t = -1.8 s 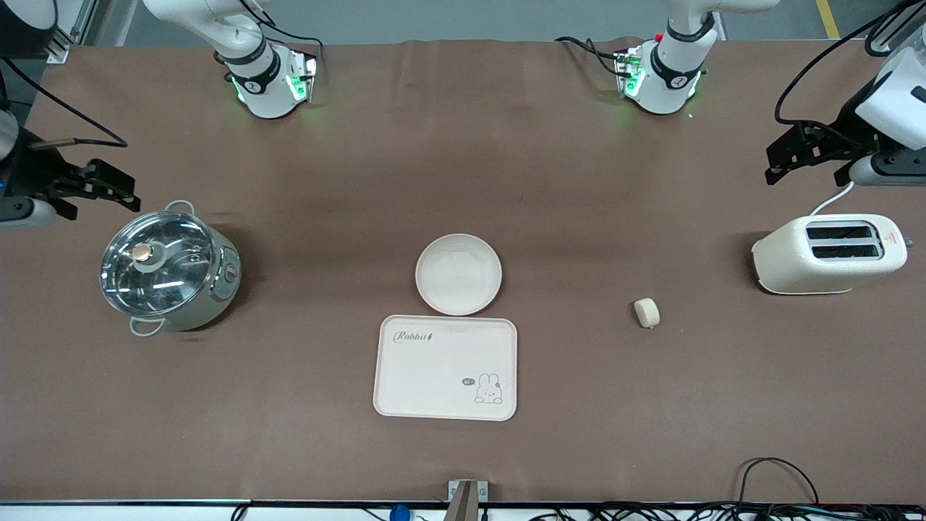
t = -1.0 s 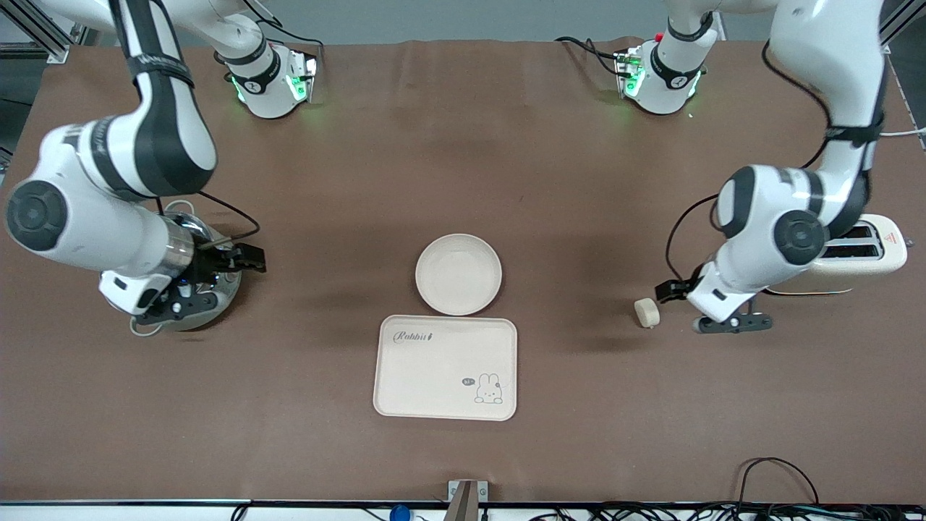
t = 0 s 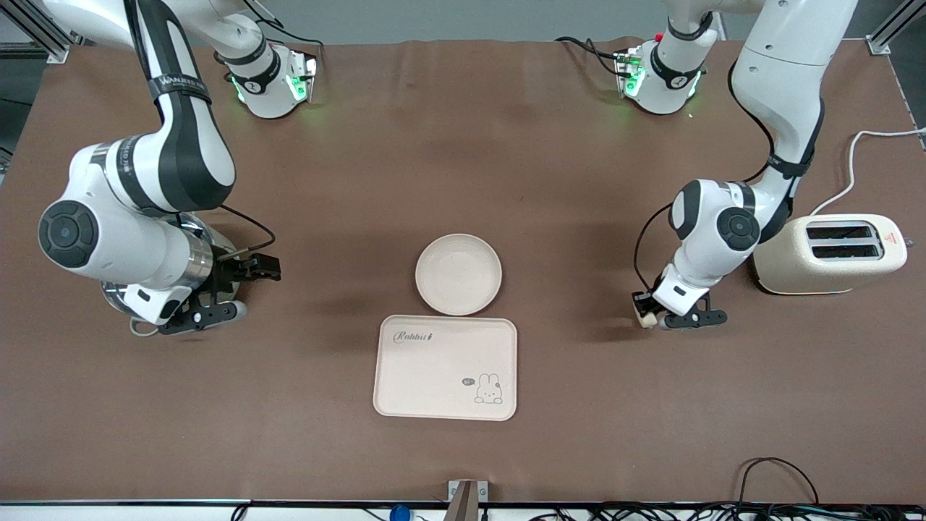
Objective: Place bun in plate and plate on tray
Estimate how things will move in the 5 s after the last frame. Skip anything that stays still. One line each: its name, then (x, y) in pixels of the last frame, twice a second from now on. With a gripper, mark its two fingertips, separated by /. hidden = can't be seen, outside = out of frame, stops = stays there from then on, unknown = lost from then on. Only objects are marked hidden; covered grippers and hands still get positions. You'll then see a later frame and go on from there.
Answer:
small cream bun: (647, 313) (621, 305) hidden hidden (454, 259) stops
robot's left gripper: (641, 314)/(650, 313) (572, 288)/(578, 288) (463, 254)/(473, 251) (455, 268)/(491, 261) (561, 294)/(608, 291) (703, 256)/(762, 257) (774, 198)/(841, 202) (786, 198)/(853, 201) (784, 193)/(850, 197) (796, 194)/(862, 197) (792, 193)/(858, 197)
robot's right gripper: (233, 287)/(277, 276) (237, 285)/(281, 272) (221, 284)/(267, 271) (201, 268)/(248, 255) (223, 263)/(268, 249) (307, 280)/(346, 267) (374, 292)/(406, 278) (407, 298)/(432, 287) (412, 293)/(432, 284) (417, 289)/(427, 285) (421, 285)/(423, 284)

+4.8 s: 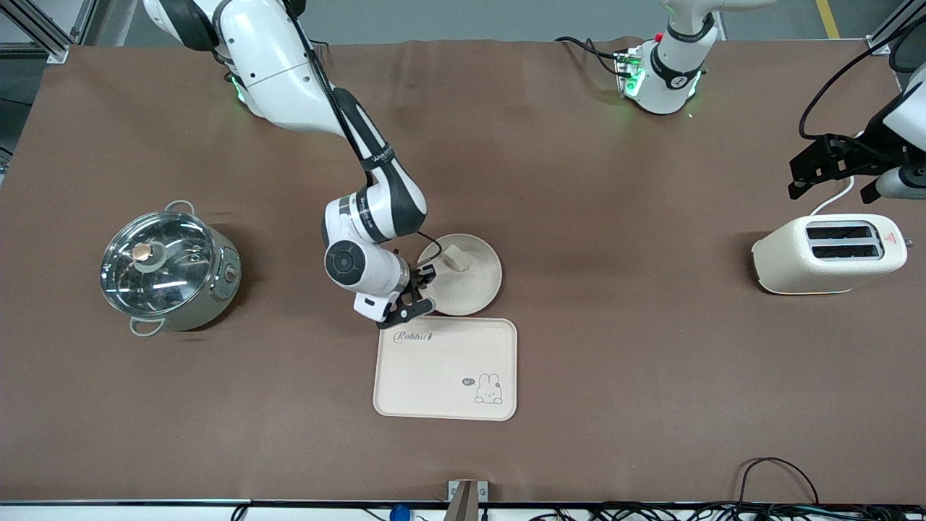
small cream bun: (454, 259) (456, 258) (454, 253) (445, 274) (448, 321) (454, 348) stops
round cream plate: (459, 274) (459, 274) (457, 269) (446, 292) (444, 340) (449, 366) stops
robot's right gripper: (419, 287)/(424, 284) (421, 284)/(423, 283) (418, 277)/(420, 276) (402, 297)/(404, 296) (399, 340)/(401, 339) (407, 366)/(409, 366) (409, 366)/(411, 366) (406, 366)/(408, 365) (401, 366)/(415, 366) (333, 371)/(372, 364) (229, 344)/(276, 338)

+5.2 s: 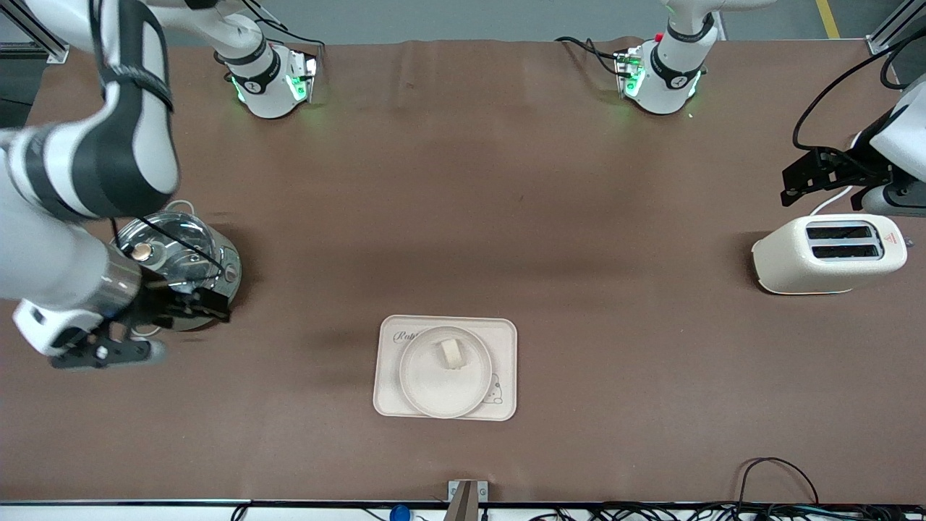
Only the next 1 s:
robot's right gripper: (173, 321)/(225, 316) (102, 240)/(159, 233) (55, 180)/(113, 173)

